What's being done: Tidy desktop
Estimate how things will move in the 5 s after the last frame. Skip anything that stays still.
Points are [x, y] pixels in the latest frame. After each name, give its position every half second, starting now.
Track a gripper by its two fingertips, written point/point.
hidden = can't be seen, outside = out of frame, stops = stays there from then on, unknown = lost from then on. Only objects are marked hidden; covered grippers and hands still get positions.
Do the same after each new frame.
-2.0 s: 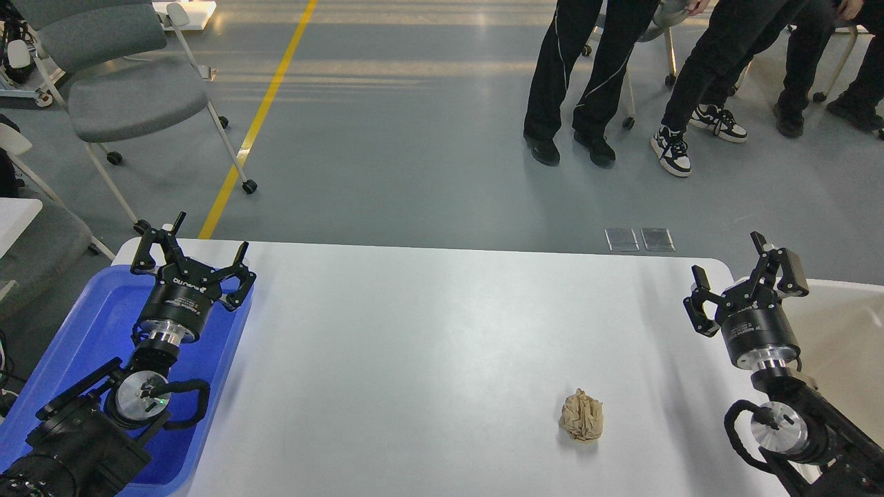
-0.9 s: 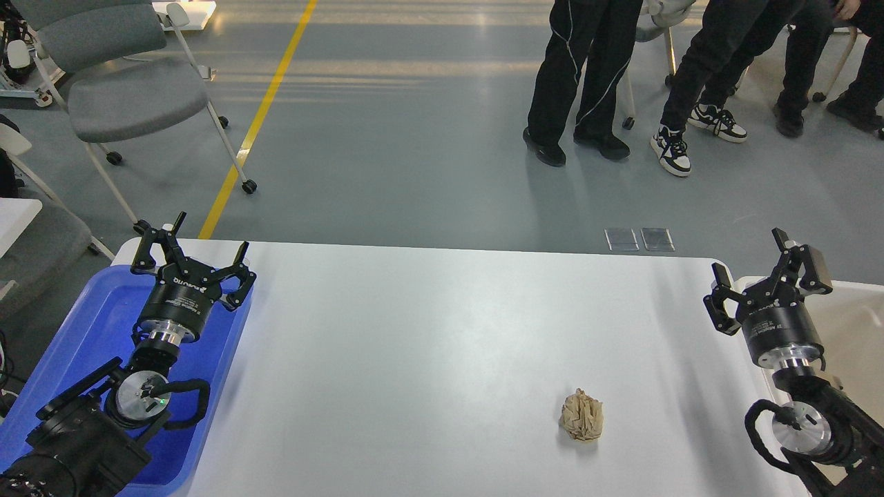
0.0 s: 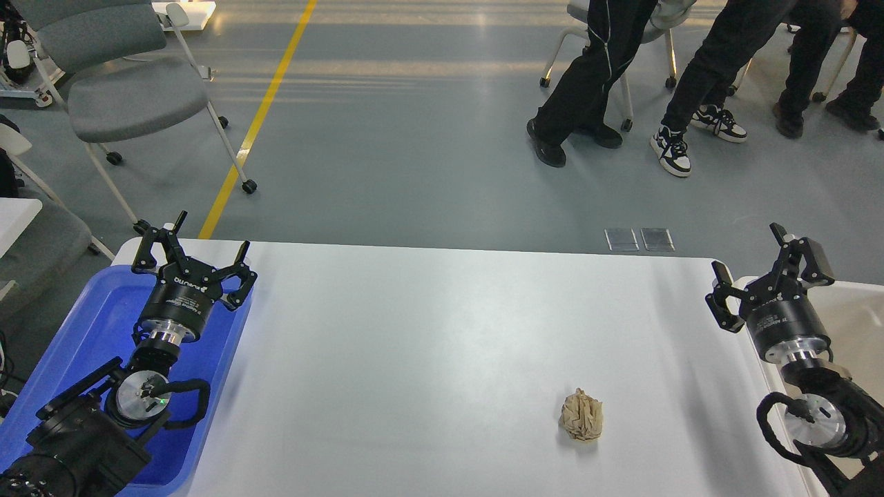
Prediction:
robot's right gripper: [784, 225]/[730, 258] [770, 200]/[720, 242] [697, 189]/[683, 242] [623, 264]/[651, 287] [576, 331]/[612, 318] [559, 381]/[595, 358] [557, 405]/[592, 378] [555, 417]/[591, 390] [554, 416]/[587, 392] [557, 408]/[561, 405] [560, 403]/[560, 403]

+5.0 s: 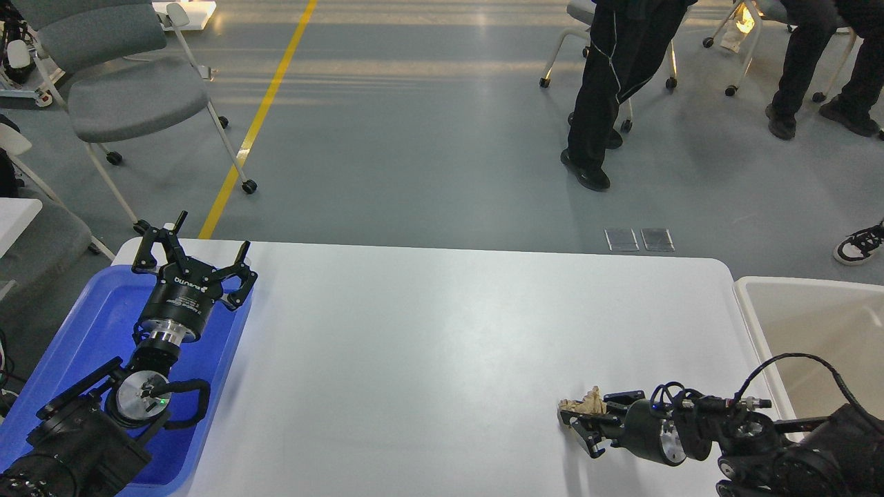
crumpled brown paper ball: [583, 411] [600, 371] [637, 317] [665, 253] [710, 241] [814, 279] [859, 331] [872, 375] [873, 389] [872, 389] [859, 390]
robot's right gripper: [559, 403]/[559, 403] [571, 364]/[571, 364] [609, 300]/[609, 300] [633, 233]/[633, 233] [672, 222]/[672, 222] [784, 246]/[784, 246] [849, 308]/[849, 308] [875, 352]/[875, 352] outside [876, 355]/outside [875, 343]/outside

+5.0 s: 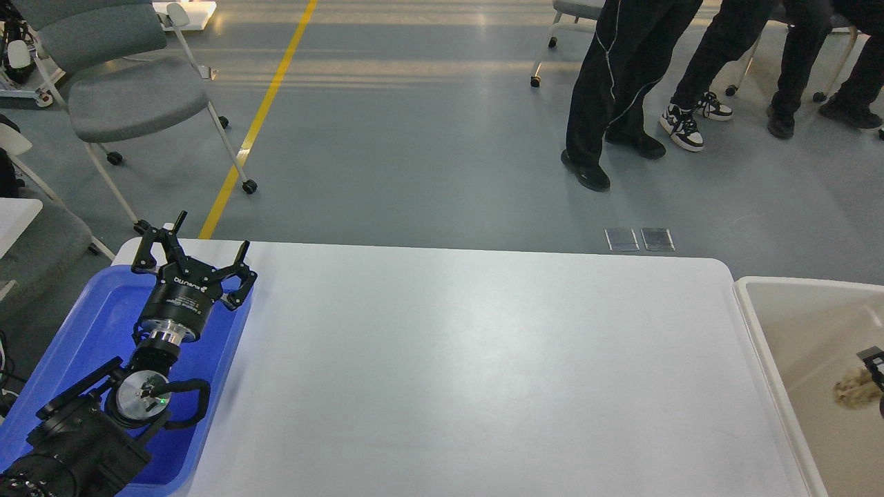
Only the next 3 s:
robot's right gripper: [875, 343]/outside outside outside outside/[857, 291] [840, 229]/[779, 260] [766, 226]/[712, 256] [752, 232]/[700, 261]

